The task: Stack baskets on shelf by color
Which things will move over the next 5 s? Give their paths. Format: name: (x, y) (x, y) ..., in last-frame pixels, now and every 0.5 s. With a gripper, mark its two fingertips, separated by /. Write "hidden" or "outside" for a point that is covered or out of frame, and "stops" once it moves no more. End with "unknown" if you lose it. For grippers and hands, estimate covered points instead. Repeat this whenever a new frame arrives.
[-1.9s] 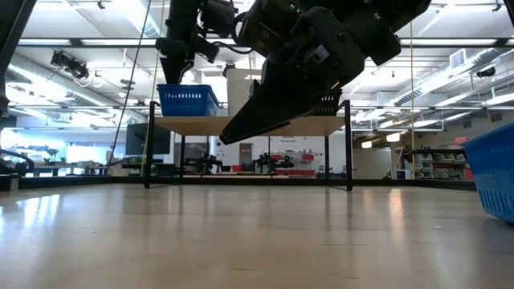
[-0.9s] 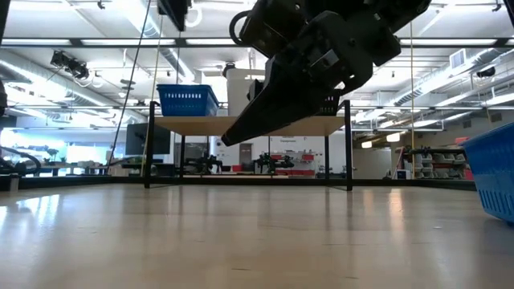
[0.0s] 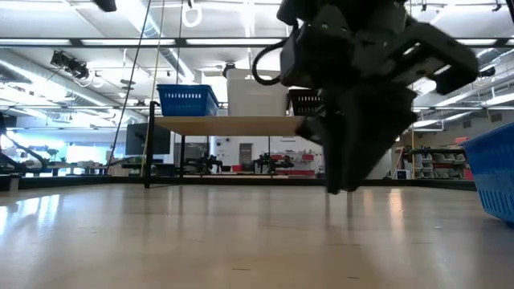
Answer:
white plastic bin: hidden hidden hidden hidden hidden hidden hidden hidden hidden (496, 103) (425, 56)
robot's left gripper: (106, 10)/(104, 2) (91, 60)/(89, 54) (86, 61)/(84, 54) (54, 55)/(47, 47) (21, 55)/(9, 48) (38, 59)/(27, 53) (36, 56)/(25, 50) (39, 56)/(29, 50) (41, 56)/(32, 51) (43, 57)/(33, 51) (49, 57)/(41, 52)
robot's right gripper: (347, 186)/(332, 190) (413, 63)/(397, 75) outside outside outside outside outside outside outside outside outside

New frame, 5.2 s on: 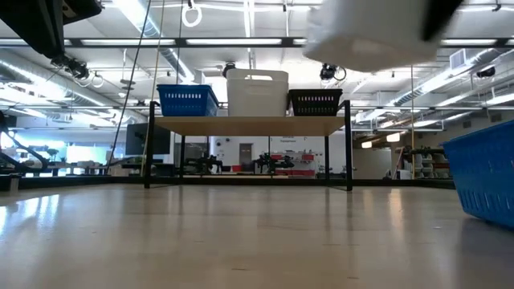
white plastic bin: (377, 24) (327, 20) (277, 15) (263, 43) (261, 59) (259, 76) (259, 76) (260, 68) (260, 72) (259, 77) (257, 78)
robot's left gripper: (50, 57)/(42, 52) (70, 55)/(64, 51) (140, 53)/(138, 49) (255, 53)/(256, 51) outside outside outside outside outside outside outside
robot's right gripper: (430, 43)/(429, 43) (314, 10)/(314, 10) (274, 25)/(274, 25) (266, 54)/(266, 54) (268, 70)/(268, 70) (268, 68)/(267, 69) (267, 67)/(267, 67) (267, 52)/(267, 52) (268, 55)/(268, 56) (268, 47)/(267, 48) (296, 78)/(297, 78)

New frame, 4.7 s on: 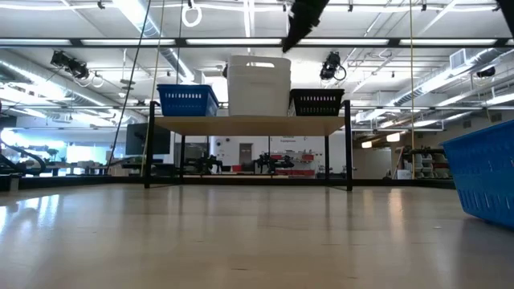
robot's left gripper: outside outside outside outside (236, 3)/(237, 2) (118, 40)/(116, 32) outside outside outside outside outside
robot's right gripper: (283, 51)/(283, 51) (293, 86)/(294, 86) (282, 83)/(283, 83) (290, 78)/(290, 78) (320, 69)/(319, 72) (321, 81)/(313, 87) (356, 144)/(343, 147) (350, 151)/(337, 153) (345, 154)/(332, 155) (350, 159)/(337, 159) (356, 155)/(343, 156)

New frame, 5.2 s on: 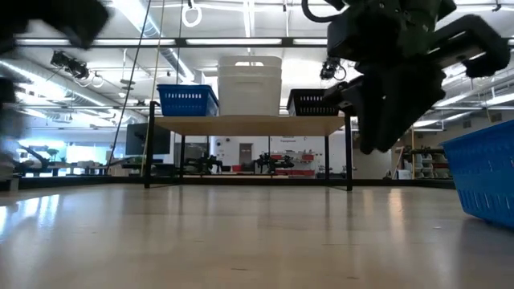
black slotted basket: (5, 138) (146, 48) (231, 21) (280, 12) (288, 19) (293, 12) hidden hidden hidden hidden hidden
robot's left gripper: outside (160, 32)/(159, 32) outside outside (290, 6)/(290, 6) outside outside outside outside outside outside
robot's right gripper: (380, 150)/(365, 152) (449, 120)/(431, 127) (492, 110)/(470, 120) (482, 106)/(466, 116) (400, 52)/(396, 58) outside outside outside outside outside outside

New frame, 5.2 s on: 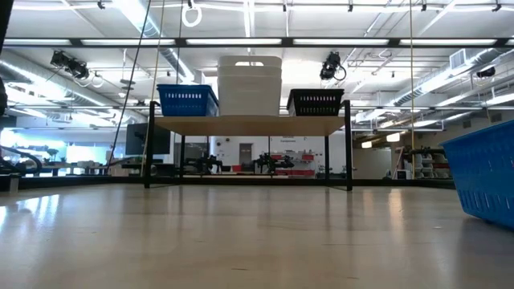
black slotted basket: hidden (327, 31) (326, 49) (324, 64) (322, 70) (316, 75) (314, 78) (313, 82) (312, 86) (312, 100) (312, 100)
robot's right gripper: outside (332, 21)/(332, 21) (325, 62)/(325, 62) (316, 86)/(316, 86) (310, 84)/(310, 84) (312, 86)/(314, 85) (313, 85)/(313, 84) (313, 82)/(313, 82) (313, 86)/(314, 85) (310, 86)/(311, 85) (337, 66)/(337, 68)

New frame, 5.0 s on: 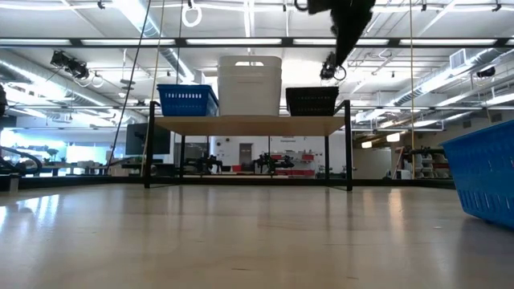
blue slotted basket: (487, 173) (487, 173) (487, 173) (487, 173) (484, 173) (456, 170) (349, 143) (230, 115) (229, 133) (228, 132) (224, 128)
robot's left gripper: outside outside outside outside outside outside outside outside (186, 74)/(149, 78) (203, 123)/(176, 137) (171, 134)/(170, 134)
robot's right gripper: (337, 66)/(337, 68) (442, 57)/(436, 63) outside outside outside outside/(512, 212) (355, 168)/(355, 168) (271, 138)/(273, 140) (274, 141)/(274, 142) (274, 140)/(275, 141) (250, 119)/(252, 123)

